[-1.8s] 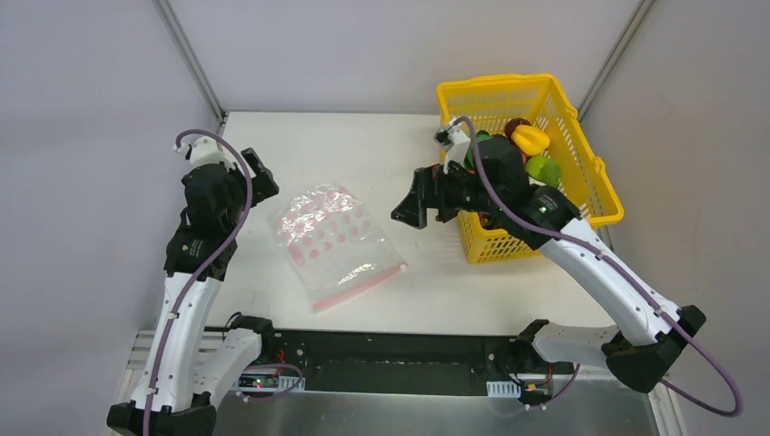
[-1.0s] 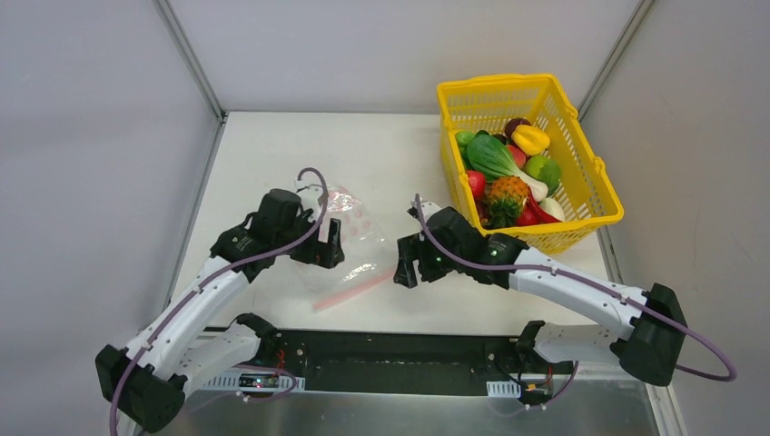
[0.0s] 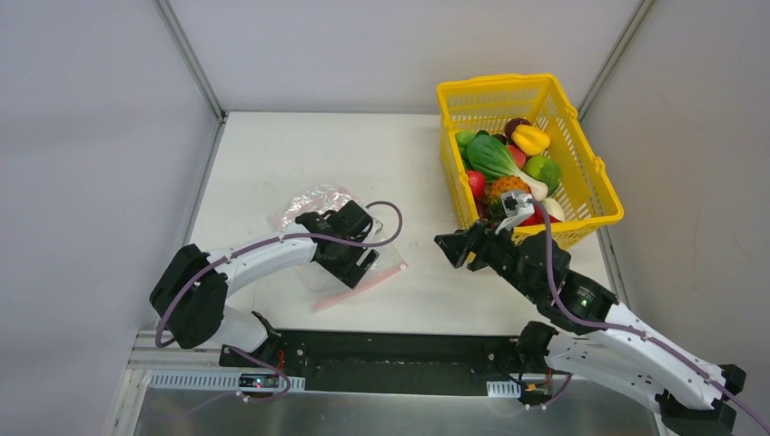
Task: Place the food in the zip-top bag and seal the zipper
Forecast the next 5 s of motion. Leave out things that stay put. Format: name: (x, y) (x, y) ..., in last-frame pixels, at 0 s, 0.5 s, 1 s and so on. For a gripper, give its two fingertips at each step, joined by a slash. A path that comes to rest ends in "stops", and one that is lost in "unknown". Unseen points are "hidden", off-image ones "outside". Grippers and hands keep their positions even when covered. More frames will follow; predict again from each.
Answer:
clear zip-top bag with pink dots: (336, 245) (334, 243) (332, 241) (330, 236) (324, 234) (332, 236) (340, 238) (343, 240) (345, 240) (345, 234) (344, 228)
robot's left gripper: (336, 268)/(357, 284) (342, 272)/(359, 286) (341, 272)/(358, 286) (344, 276)/(352, 283) (346, 270)/(346, 270) (356, 237)/(356, 237) (361, 243)/(361, 243) (362, 243)/(362, 243) (355, 243)/(364, 245) (354, 251)/(356, 251) (325, 224)/(325, 224)
robot's right gripper: (436, 237)/(453, 233) (449, 230)/(469, 230) (447, 230)/(469, 231) (447, 229)/(469, 231) (448, 230)/(468, 231) (407, 247)/(427, 246) (370, 233)/(385, 235) (362, 231)/(371, 232) (367, 231)/(367, 231) (370, 229)/(370, 229) (381, 234)/(381, 234)

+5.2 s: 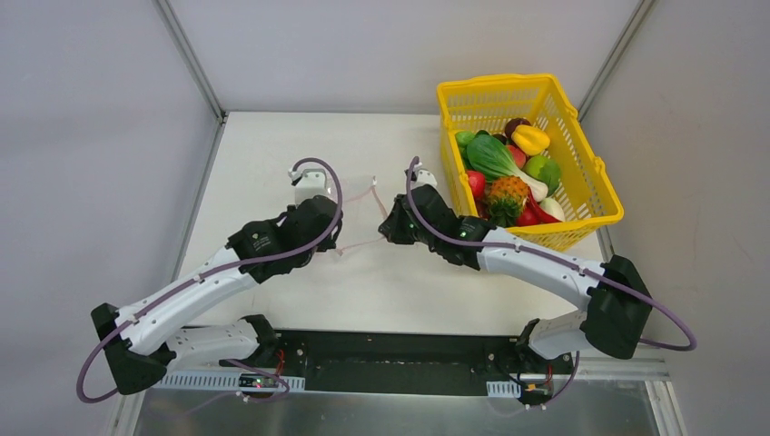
clear zip-top bag with pink dots: (344, 226) (341, 224) (333, 220) (334, 221) (339, 222) (341, 224) (343, 225) (344, 225) (350, 226) (359, 230) (364, 229)
green bok choy: (502, 164) (502, 164) (502, 164) (502, 164) (501, 163) (496, 154) (494, 135) (491, 117) (454, 127) (404, 155) (392, 169)
robot's left gripper: (325, 228)/(325, 228) (334, 235)/(334, 235) (337, 235)/(337, 235) (340, 236)/(340, 236) (341, 238)/(341, 238) (342, 238)/(342, 238) (342, 238)/(342, 238) (345, 240)/(345, 240) (354, 241)/(354, 241) (368, 239)/(368, 239) (372, 236)/(372, 236)
robot's right gripper: (381, 228)/(381, 228) (383, 225)/(395, 226) (448, 146)/(467, 147) (484, 137)/(517, 136) (479, 153)/(501, 144) (491, 138)/(491, 138) (512, 111)/(513, 111) (506, 90)/(506, 90) (448, 120)/(448, 120) (409, 140)/(409, 140) (398, 151)/(398, 151)

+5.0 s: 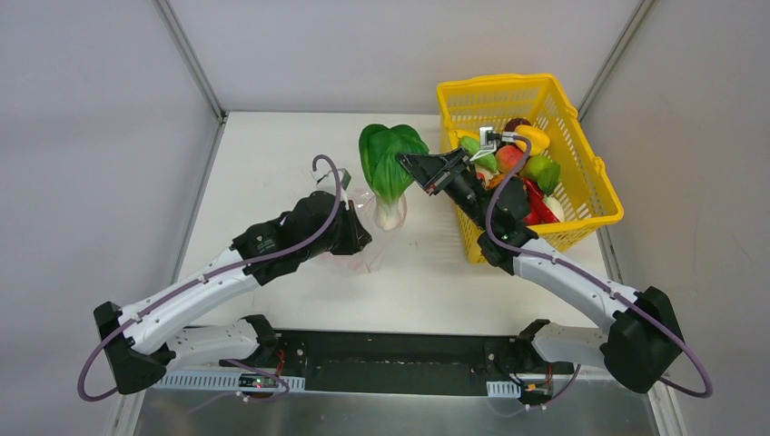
clear zip-top bag with pink dots: (365, 229) (368, 223) (358, 221) (346, 231) (338, 245) (335, 244) (333, 218) (329, 225) (325, 232) (326, 239) (325, 245)
green bok choy: (391, 170) (384, 193) (373, 209) (363, 229) (348, 239) (346, 237) (336, 219) (332, 227) (329, 234) (328, 244) (326, 251)
robot's left gripper: (372, 236)/(372, 236) (361, 226)/(361, 226) (351, 217)/(351, 217) (342, 217)/(342, 217) (344, 219)/(344, 219) (343, 223)/(343, 223) (308, 204)/(308, 204) (299, 199)/(299, 199) (320, 212)/(320, 212) (341, 215)/(341, 215) (347, 229)/(347, 229)
robot's right gripper: (398, 153)/(398, 153) (389, 177)/(389, 177) (376, 194)/(375, 189) (382, 199)/(382, 183) (386, 206)/(399, 202) (380, 216)/(383, 215) (363, 181)/(363, 181) (355, 160)/(355, 160) (370, 188)/(370, 188) (383, 206)/(399, 203) (452, 124)/(483, 125)

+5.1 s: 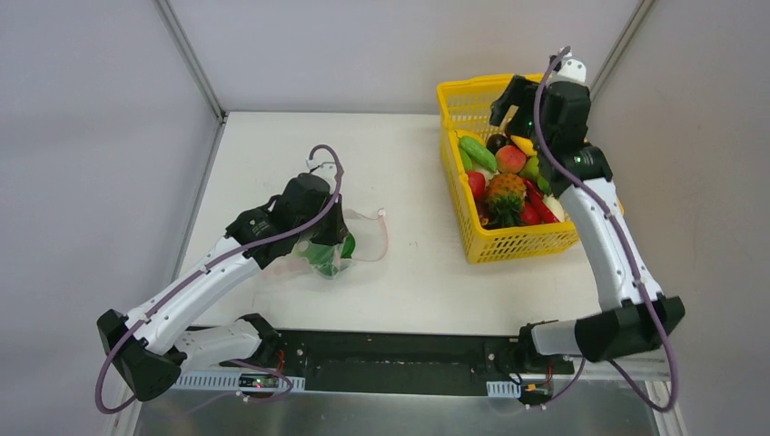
clear zip-top bag with pink dots: (325, 247) (326, 250) (326, 251) (326, 251) (326, 251) (326, 251) (326, 251) (331, 250) (338, 248) (353, 240) (355, 241)
green bok choy: (326, 253) (326, 255) (326, 255) (326, 255) (326, 255) (326, 255) (326, 255) (332, 254) (341, 253) (358, 247) (363, 249)
yellow bell pepper: (529, 141) (528, 142) (529, 144) (528, 152) (526, 155) (525, 156) (527, 155) (507, 152) (473, 150) (411, 214) (386, 232)
robot's left gripper: (349, 230)/(349, 230) (350, 235)/(350, 235) (352, 234)/(352, 234) (352, 235)/(352, 235) (351, 236)/(351, 236) (351, 236)/(351, 236) (351, 236)/(351, 236) (352, 236)/(352, 236) (361, 232)/(361, 232) (368, 222)/(368, 222) (372, 220)/(372, 220)
robot's right gripper: (492, 105)/(524, 114) (508, 120)/(540, 131) (515, 125)/(548, 132) (514, 144)/(541, 150) (512, 134)/(543, 142) (511, 147)/(541, 154) (514, 150)/(539, 158) (513, 131)/(538, 143) (476, 141)/(490, 148) (407, 218)/(415, 214) (384, 225)/(399, 218)

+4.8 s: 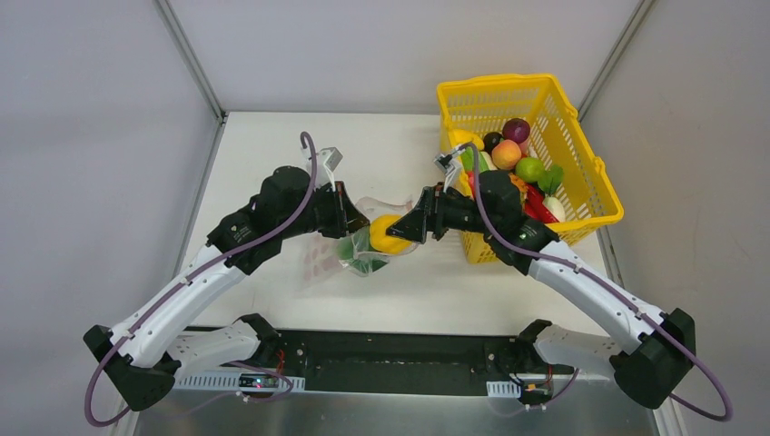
clear zip-top bag with pink dots: (357, 240) (353, 242) (349, 242) (348, 242) (346, 242) (347, 228) (344, 220) (342, 220) (340, 219) (343, 226) (351, 234)
green bok choy: (363, 248) (363, 249) (362, 248) (362, 248) (359, 248) (363, 232) (363, 222) (359, 222) (355, 222) (357, 224) (367, 227)
yellow bell pepper: (391, 234) (379, 229) (369, 230) (363, 234) (359, 237) (347, 225) (340, 221) (335, 224) (329, 226) (329, 243) (334, 263)
robot's left gripper: (371, 221)/(371, 221) (372, 221)/(372, 221) (362, 218)/(362, 218) (350, 214)/(350, 214) (352, 215)/(352, 215) (315, 212)/(315, 212) (308, 205)/(308, 205) (334, 219)/(334, 219) (333, 203)/(333, 203) (344, 201)/(344, 201) (349, 213)/(349, 213)
robot's right gripper: (387, 229)/(399, 223) (372, 229)/(388, 217) (360, 231)/(384, 211) (376, 227)/(396, 209) (382, 220)/(402, 213) (378, 197)/(378, 197) (363, 188)/(363, 188) (358, 195)/(359, 195) (359, 184)/(360, 184) (363, 188)/(365, 188) (372, 191)/(374, 191)

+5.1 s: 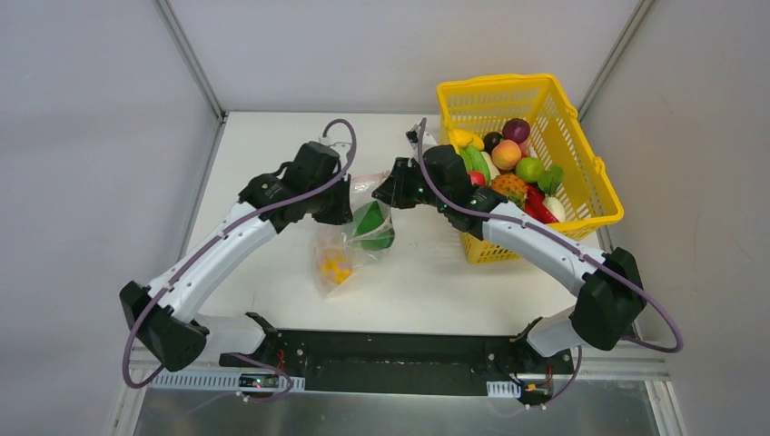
yellow bell pepper: (334, 266) (325, 261) (321, 262) (318, 262) (318, 263) (318, 263) (318, 262) (317, 262) (315, 261) (315, 260) (321, 261)
purple onion: (517, 130) (517, 130) (517, 130) (515, 131) (515, 131) (515, 130) (515, 128) (516, 114) (485, 137) (419, 191) (389, 212)
robot's left gripper: (353, 216)/(353, 216) (339, 203)/(339, 203) (347, 210)/(347, 210) (349, 213)/(349, 213) (349, 215)/(349, 215) (350, 214)/(350, 214) (351, 214)/(351, 214) (349, 214)/(349, 214) (351, 216)/(351, 216) (359, 215)/(359, 215) (364, 212)/(364, 212)
robot's right gripper: (372, 193)/(375, 193) (380, 193)/(398, 190) (423, 151)/(452, 148) (517, 145)/(548, 157) (509, 119)/(537, 131) (506, 129)/(532, 137) (506, 123)/(524, 128) (510, 102)/(529, 110) (484, 120)/(496, 129) (406, 184)/(417, 181) (374, 207)/(391, 203)

